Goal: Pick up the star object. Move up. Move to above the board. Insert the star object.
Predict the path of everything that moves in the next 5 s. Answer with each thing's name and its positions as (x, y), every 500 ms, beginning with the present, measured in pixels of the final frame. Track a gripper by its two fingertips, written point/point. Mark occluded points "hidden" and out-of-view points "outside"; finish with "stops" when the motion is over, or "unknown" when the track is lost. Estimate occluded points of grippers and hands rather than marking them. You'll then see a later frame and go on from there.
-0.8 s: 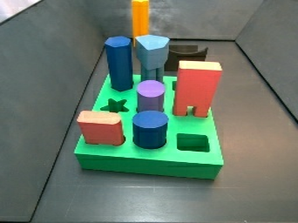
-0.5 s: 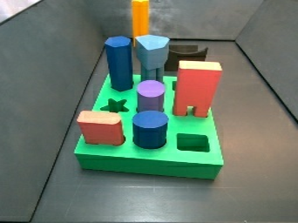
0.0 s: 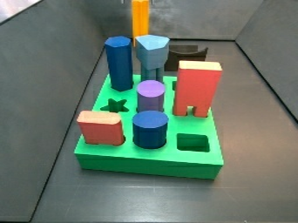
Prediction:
yellow star peg: (141, 23) (141, 23) (140, 23) (139, 22) (139, 21) (139, 16) (142, 7) (144, 3) (144, 3) (145, 5) (145, 7)
gripper: (152, 5)/(126, 4) (156, 6)/(132, 5) (153, 12)/(130, 12) (148, 10)/(137, 10) (145, 9)/(134, 9) (146, 3)/(135, 3) outside outside outside outside outside

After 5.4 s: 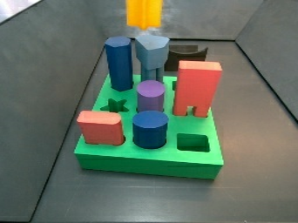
yellow star peg: (144, 9) (141, 12) (135, 15) (103, 29) (99, 53) (100, 68) (101, 69) (104, 70) (110, 68) (114, 72) (117, 76)
green shape board with pegs: (150, 127) (150, 127) (150, 127) (150, 127) (150, 127) (150, 127) (150, 127) (150, 127) (150, 126) (152, 123) (154, 121)
gripper: outside outside outside outside (116, 33)/(92, 31) (115, 49)/(93, 46) (116, 53)/(94, 51) (120, 52)/(98, 50) (125, 50)/(104, 49) (132, 55)/(112, 53) (129, 62)/(110, 61)

